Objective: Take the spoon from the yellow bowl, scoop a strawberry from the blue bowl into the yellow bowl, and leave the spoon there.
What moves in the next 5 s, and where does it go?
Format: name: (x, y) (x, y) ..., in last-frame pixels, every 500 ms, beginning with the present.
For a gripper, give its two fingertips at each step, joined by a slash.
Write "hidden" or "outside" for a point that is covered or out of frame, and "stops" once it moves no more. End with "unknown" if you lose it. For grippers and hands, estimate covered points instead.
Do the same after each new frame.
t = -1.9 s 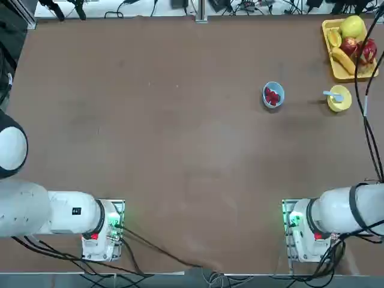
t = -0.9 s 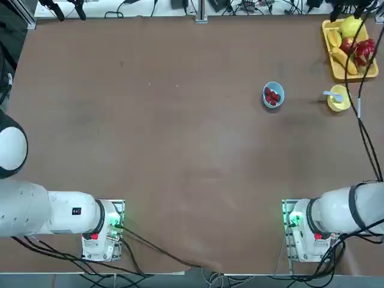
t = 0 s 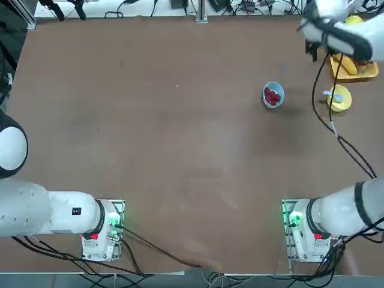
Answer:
right gripper: (314, 61)/(334, 56) (319, 78)/(337, 71) (322, 89)/(338, 80) (323, 93)/(338, 83) (324, 97)/(337, 85) (325, 99)/(337, 86) (324, 99)/(335, 86) (323, 100)/(333, 86) (323, 101)/(331, 86) stops

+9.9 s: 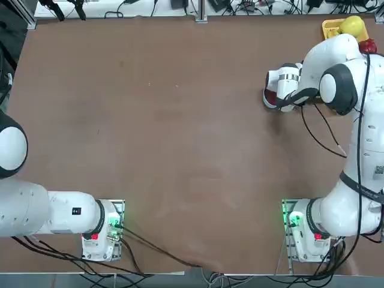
light blue spoon: hidden hidden hidden hidden (329, 70) (312, 71) (289, 74) (270, 78) (270, 83) (271, 85) (272, 87)
right gripper: (325, 94)/(326, 92) (325, 94)/(326, 92) (324, 91)/(325, 89) (324, 82)/(325, 80) (323, 67)/(325, 65) (307, 64)/(309, 63) (286, 66)/(288, 65) (269, 70)/(272, 69) (270, 75)/(274, 74) (274, 78)/(279, 77) (275, 80)/(280, 80)

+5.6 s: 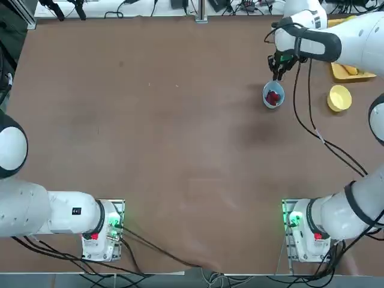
right gripper: (274, 80)/(280, 80) (274, 81)/(279, 81) (274, 82)/(279, 82) (274, 83)/(279, 83) (274, 85)/(278, 85) (273, 85)/(278, 85) (274, 86)/(279, 86) (273, 86)/(278, 86) (270, 87)/(275, 87) (268, 88)/(273, 87) (267, 88)/(271, 87)

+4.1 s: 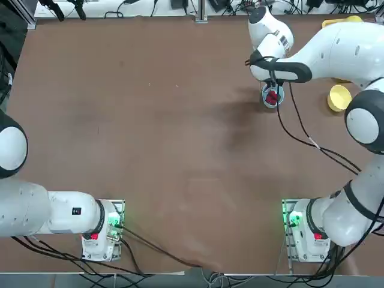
right gripper: (269, 88)/(274, 87) (268, 88)/(272, 87) (266, 89)/(271, 87) (265, 89)/(269, 88) (265, 90)/(268, 88) (264, 91)/(267, 89) (263, 92)/(266, 90) (263, 93)/(266, 91) stops

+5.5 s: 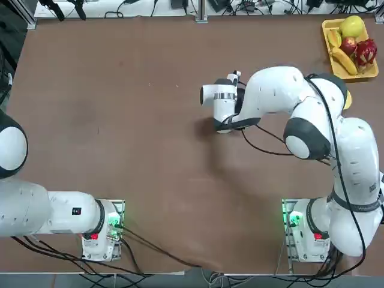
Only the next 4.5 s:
right gripper: (263, 97)/(264, 94) (263, 98)/(264, 95) (263, 98)/(263, 95) (263, 98)/(263, 95) (263, 98)/(263, 95) (265, 95)/(265, 92) (269, 89)/(269, 86) (273, 82)/(273, 79) (286, 71)/(287, 68) (307, 63)/(308, 60)

